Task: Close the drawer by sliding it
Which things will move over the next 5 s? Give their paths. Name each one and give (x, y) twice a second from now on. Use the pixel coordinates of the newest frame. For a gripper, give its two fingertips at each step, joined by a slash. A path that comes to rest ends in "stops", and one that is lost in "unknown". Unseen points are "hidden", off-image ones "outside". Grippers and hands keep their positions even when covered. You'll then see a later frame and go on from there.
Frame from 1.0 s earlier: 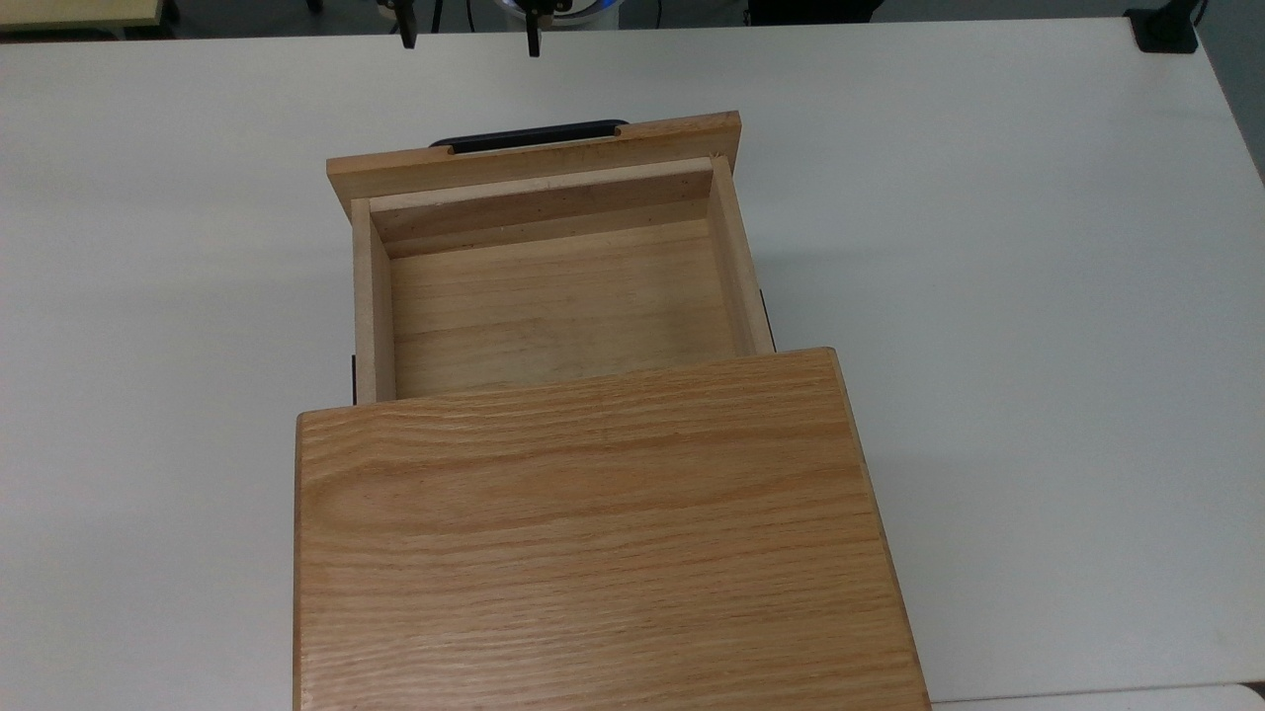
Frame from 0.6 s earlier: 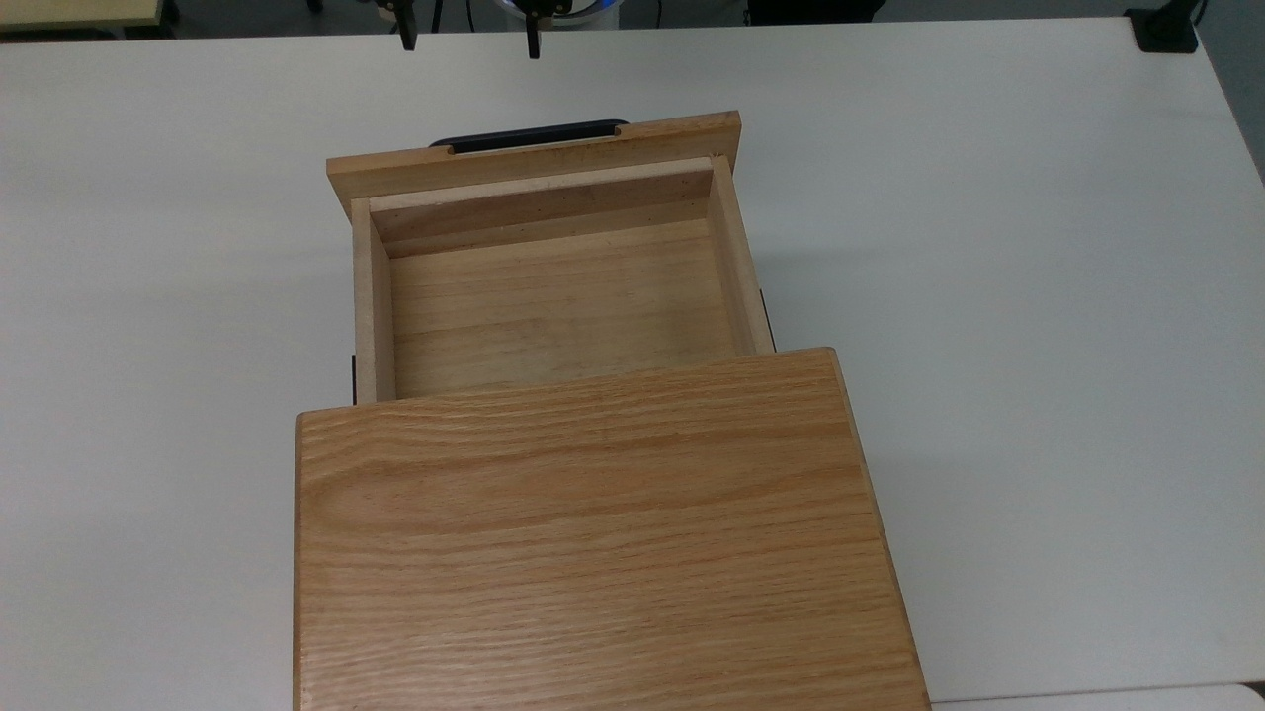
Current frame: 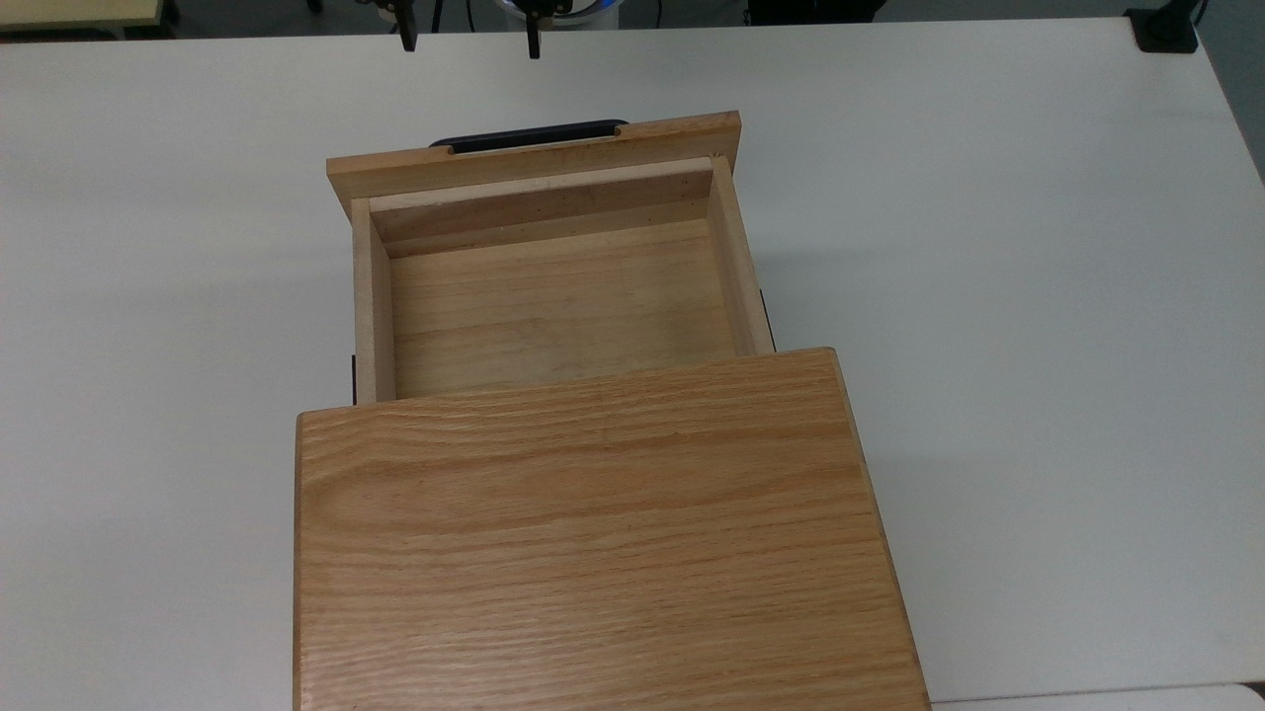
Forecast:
wooden drawer with black handle: (557, 292) (557, 292) (558, 296) (559, 308) (567, 365) (579, 467) (589, 548) stops
gripper: (418, 47)/(531, 53) (420, 50)/(526, 38) (477, 83)/(509, 79) (516, 157)/(521, 157) (527, 212)/(533, 213) (531, 308)/(537, 310) (524, 381)/(529, 383) (515, 383)/(523, 386) (500, 214)/(506, 217) (524, 66)/(533, 69) (441, 11)/(483, 14)

